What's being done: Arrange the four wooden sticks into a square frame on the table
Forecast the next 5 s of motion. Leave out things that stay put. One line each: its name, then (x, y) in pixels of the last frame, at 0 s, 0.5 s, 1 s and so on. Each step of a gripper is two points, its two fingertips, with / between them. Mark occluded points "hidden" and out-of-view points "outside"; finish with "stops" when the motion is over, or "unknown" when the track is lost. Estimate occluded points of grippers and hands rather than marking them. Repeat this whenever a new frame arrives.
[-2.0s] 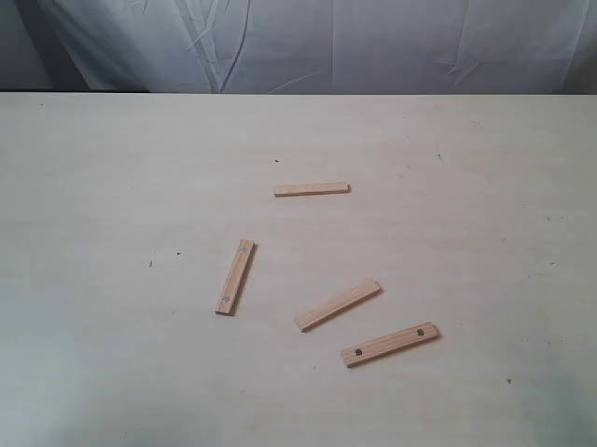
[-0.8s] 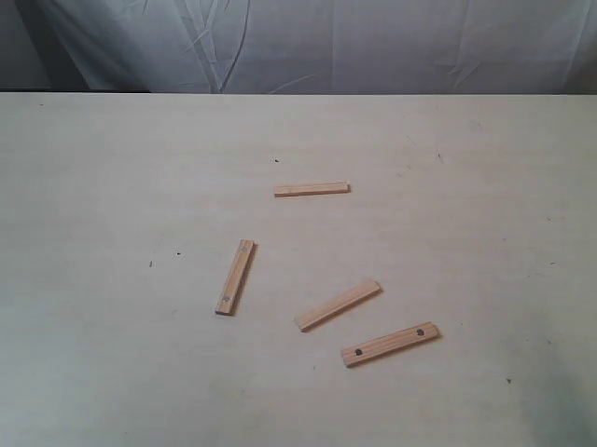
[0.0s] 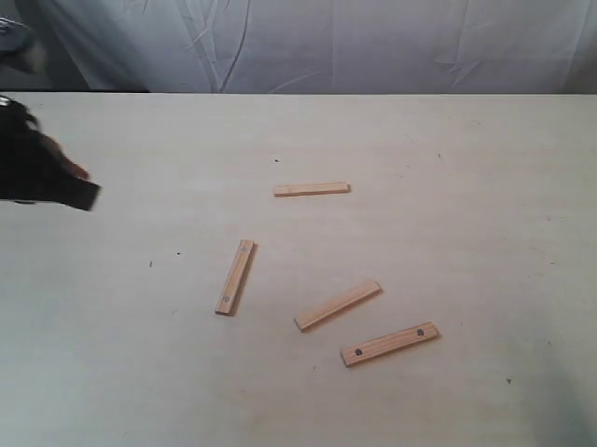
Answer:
plain wooden stick: (338, 305) (338, 305) (338, 305) (338, 305) (327, 278) (299, 212) (286, 204) stops
robot's left gripper: (76, 184)/(76, 184) (306, 252)/(306, 252) (338, 278)/(351, 300) (331, 296)/(344, 318) (334, 258)/(345, 271) (301, 188)/(318, 193) (284, 203)/(301, 204) (282, 206)/(303, 205) (306, 186)/(337, 199) (400, 249)/(430, 283) (391, 309)/(411, 349)

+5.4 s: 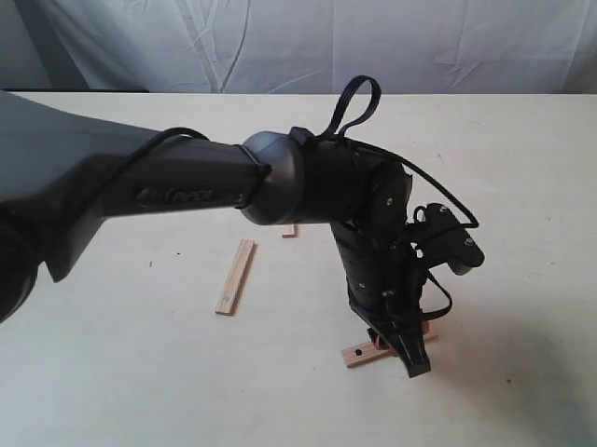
wooden stick with two dots: (390, 345) (389, 338) (389, 246) (359, 137) (342, 186) (341, 193) (338, 202) stops
robot's left gripper: (387, 316)/(405, 356) (385, 321)/(402, 359) (389, 269)/(401, 285) (355, 122)/(374, 121) (335, 186)/(351, 182) (335, 191)/(351, 186) (335, 176)/(343, 176) (292, 144)/(293, 144) (176, 222)/(177, 223) (91, 247)/(91, 247) (86, 244)/(87, 244)

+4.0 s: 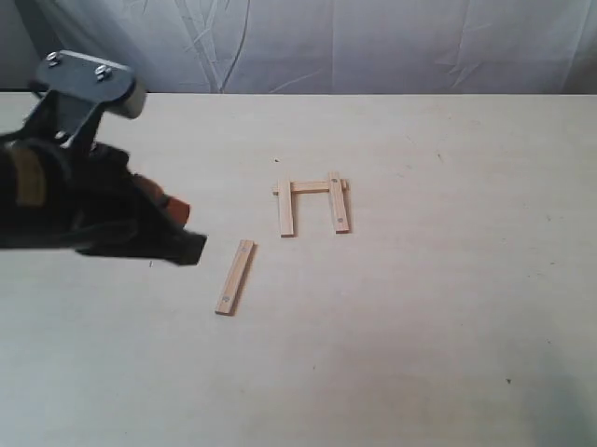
wooden stick with two dots: (235, 277) (235, 277) (235, 277) (235, 277) (235, 277) (235, 277) (235, 277) (235, 277) (288, 217) (322, 197) (319, 211)
robot's left gripper: (187, 211)/(188, 211) (91, 248)/(92, 248) (86, 244)/(87, 244) stops
robot's right gripper: outside outside outside outside (372, 196)/(372, 196) (239, 233)/(239, 233) (223, 244)/(251, 248) (221, 271)/(249, 274) (231, 269)/(249, 271) (320, 206)/(323, 192) (320, 222)/(320, 208)

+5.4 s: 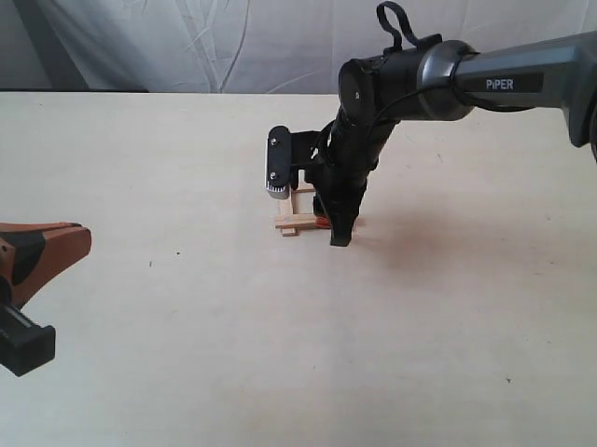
robot's left gripper: (86, 243)/(87, 243) (86, 243)/(87, 243) (86, 243)/(87, 243) (86, 243)/(87, 243) (86, 243)/(87, 243) (86, 243)/(87, 243) (86, 243)/(87, 243) (86, 243)/(87, 243) (86, 243)/(87, 243) outside outside
robot's right gripper: (321, 229)/(320, 204) (302, 223)/(309, 198) (318, 221)/(318, 221) (523, 208)/(523, 208) outside outside outside outside outside stops

